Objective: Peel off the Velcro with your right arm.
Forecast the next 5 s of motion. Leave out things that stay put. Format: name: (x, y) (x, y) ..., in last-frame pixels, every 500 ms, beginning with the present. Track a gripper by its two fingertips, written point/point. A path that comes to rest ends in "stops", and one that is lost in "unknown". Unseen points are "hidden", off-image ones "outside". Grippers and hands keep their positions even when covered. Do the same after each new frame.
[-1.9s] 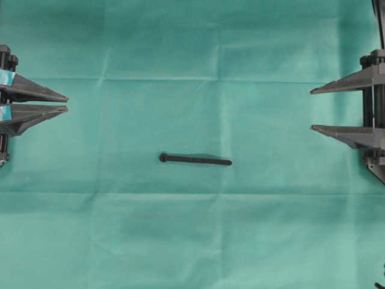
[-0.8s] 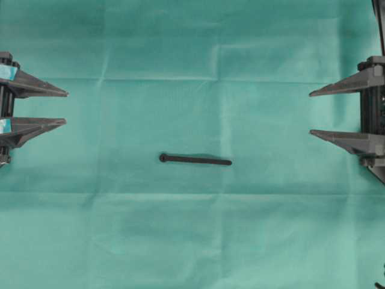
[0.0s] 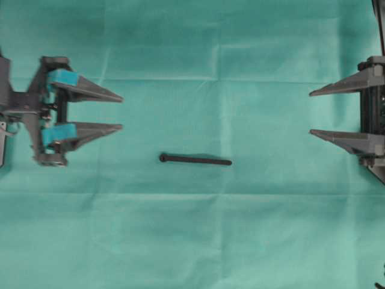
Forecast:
black Velcro strap: (196, 160) (196, 160) (196, 160) (196, 160) (196, 160) (196, 160) (195, 160) (194, 160) (193, 158) (191, 150) (189, 143)
robot's left gripper: (125, 100)/(123, 131) (182, 112)/(181, 143) (193, 128)/(191, 157) (198, 147)/(196, 174) (201, 155)/(199, 180) (201, 160)/(199, 183) (201, 160)/(200, 182) (201, 163)/(200, 173) (200, 163)/(200, 167) (200, 161)/(199, 166) (189, 156)/(189, 161)
robot's right gripper: (318, 130)/(317, 99) (319, 129)/(317, 99) (319, 130)/(317, 99) (319, 130)/(317, 99) (319, 130)/(317, 100) (319, 131)/(318, 101) (320, 131)/(318, 100) (319, 131)/(318, 100) (320, 131)/(318, 101) (319, 134)/(317, 103) (307, 134)/(305, 103)

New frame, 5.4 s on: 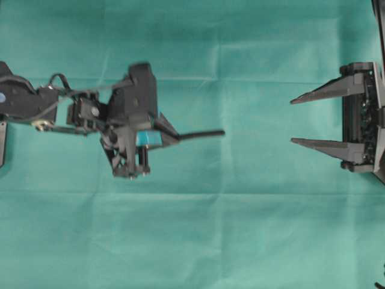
black Velcro strap: (187, 137) (178, 132) (170, 128) (165, 123) (160, 119) (159, 117) stops
robot's left gripper: (183, 139)/(183, 144) (178, 131)/(179, 136) (161, 130)/(162, 134) (151, 127)/(151, 130) (156, 120)/(157, 124) (157, 119)/(158, 122) (163, 118)/(163, 122) stops
robot's right gripper: (299, 138)/(297, 107) (265, 134)/(265, 104) (223, 132)/(222, 104) (212, 122)/(211, 93) (210, 119)/(210, 91) (208, 120)/(207, 93) (207, 116)/(207, 98) (207, 115)/(207, 97) (206, 108)/(206, 99) (204, 102)/(204, 98) (204, 97)/(204, 93)

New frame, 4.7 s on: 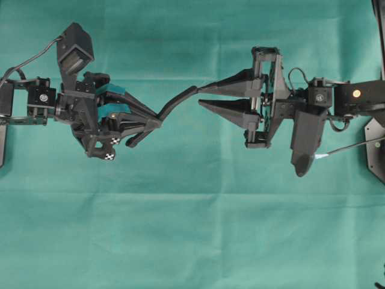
robot's right gripper: (204, 100)/(204, 96) (203, 96)/(203, 92) (203, 90)/(203, 90) (203, 90)/(203, 90) (203, 96)/(203, 95) (202, 101)/(202, 101) (202, 102)/(202, 102) (207, 105)/(207, 99) (211, 104)/(212, 96) (211, 98)/(211, 90) (205, 100)/(206, 92)

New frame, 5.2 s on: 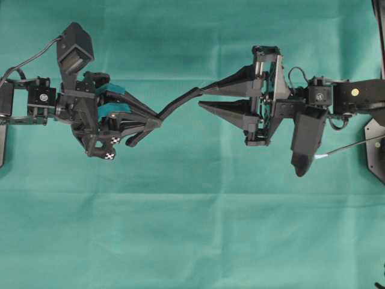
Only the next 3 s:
black Velcro strap: (163, 116) (163, 116) (164, 116) (164, 116) (167, 115) (168, 114) (171, 119)
robot's right gripper: (205, 101)/(205, 93) (199, 97)/(199, 93) (199, 94)/(199, 94) (201, 100)/(201, 100) (198, 110)/(198, 110) (192, 123)/(192, 122) (187, 135)/(187, 135)

